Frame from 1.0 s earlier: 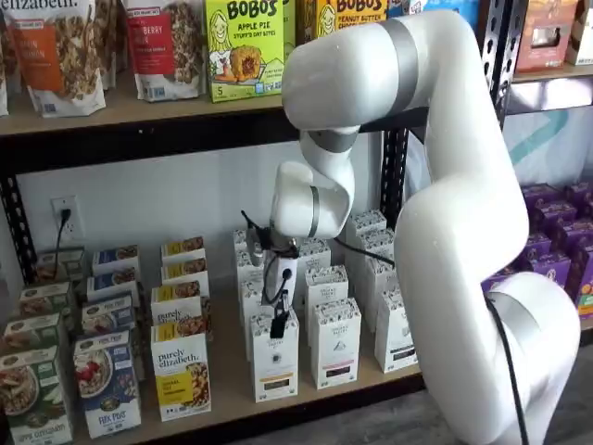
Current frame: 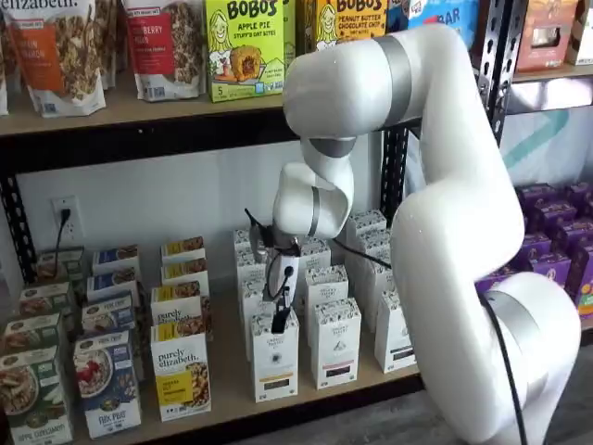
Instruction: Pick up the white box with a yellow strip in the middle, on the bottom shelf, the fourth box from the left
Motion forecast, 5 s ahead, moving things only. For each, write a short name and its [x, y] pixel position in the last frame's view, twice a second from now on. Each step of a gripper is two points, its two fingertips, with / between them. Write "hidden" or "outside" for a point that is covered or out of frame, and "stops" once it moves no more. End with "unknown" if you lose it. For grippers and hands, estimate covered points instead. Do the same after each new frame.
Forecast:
gripper: [278, 329]/[270, 301] [279, 328]/[271, 300] [280, 329]/[272, 302] [280, 336]/[273, 309] [281, 340]/[273, 313] [282, 343]/[274, 316] [281, 341]/[275, 319] stops

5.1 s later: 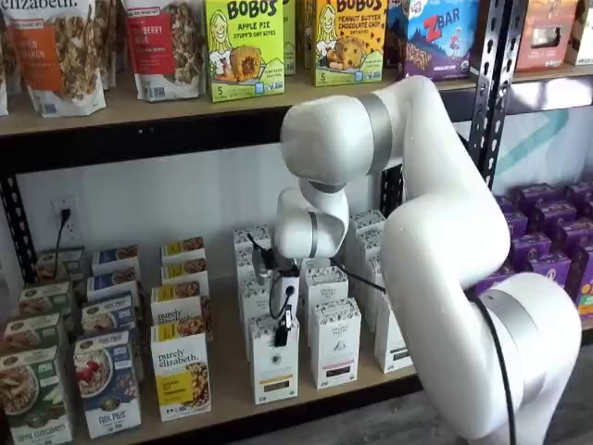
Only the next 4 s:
white box with yellow strip: [274, 359] [277, 368] [284, 380] [288, 386] [292, 391] [296, 388] [300, 378] [302, 367] [302, 357]
gripper: [281, 339]/[276, 323] [282, 343]/[277, 327] [290, 357]/[284, 340] [295, 367]/[289, 349] [299, 368]/[293, 350] [304, 362]/[297, 343] [307, 351]/[300, 332] [311, 340]/[303, 321] [312, 328]/[304, 310]

